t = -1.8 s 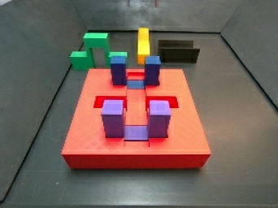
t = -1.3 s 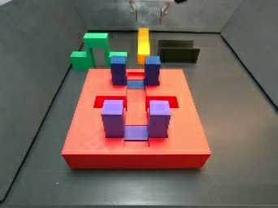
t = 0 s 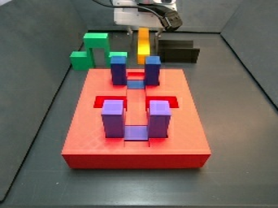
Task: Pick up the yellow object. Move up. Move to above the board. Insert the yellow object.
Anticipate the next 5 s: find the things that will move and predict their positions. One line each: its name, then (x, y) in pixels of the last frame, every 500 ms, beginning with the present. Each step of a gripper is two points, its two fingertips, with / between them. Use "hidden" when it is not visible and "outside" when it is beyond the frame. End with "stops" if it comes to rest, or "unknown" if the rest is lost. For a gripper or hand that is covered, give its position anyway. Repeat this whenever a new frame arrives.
yellow bar block: (143, 45) (143, 45) (143, 45) (143, 45) (138, 45) (138, 44) (139, 42) (140, 30) (140, 7) hidden hidden
gripper: (155, 44)/(133, 43) (151, 48)/(129, 46) (150, 49)/(127, 47) (149, 49)/(126, 47) (143, 48)/(133, 47) (143, 46)/(133, 45) (145, 45)/(135, 44) (147, 36)/(137, 35) (148, 3)/(136, 3) outside outside

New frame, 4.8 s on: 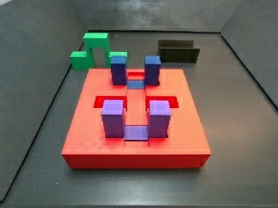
yellow bar block: hidden hidden hidden hidden (131, 16) (132, 43) (135, 67) (135, 77) (134, 79) (134, 81) (138, 84)
gripper: outside outside outside outside (146, 4)/(119, 4) (146, 41)/(122, 42) (148, 65)/(126, 66) (146, 73)/(125, 73) (151, 76)/(130, 77) (144, 76)/(124, 76) (149, 79)/(129, 79)

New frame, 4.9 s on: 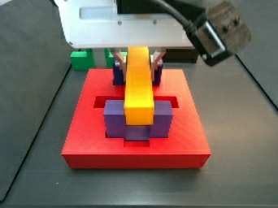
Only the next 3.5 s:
yellow bar block: (139, 82) (138, 90) (136, 96) (136, 101) (139, 104) (139, 106) (139, 106) (137, 107)
gripper: (148, 77)/(128, 78) (147, 85)/(128, 85) (144, 91)/(125, 91) (144, 96)/(125, 95) (145, 98)/(126, 98) (147, 100)/(128, 100) stops

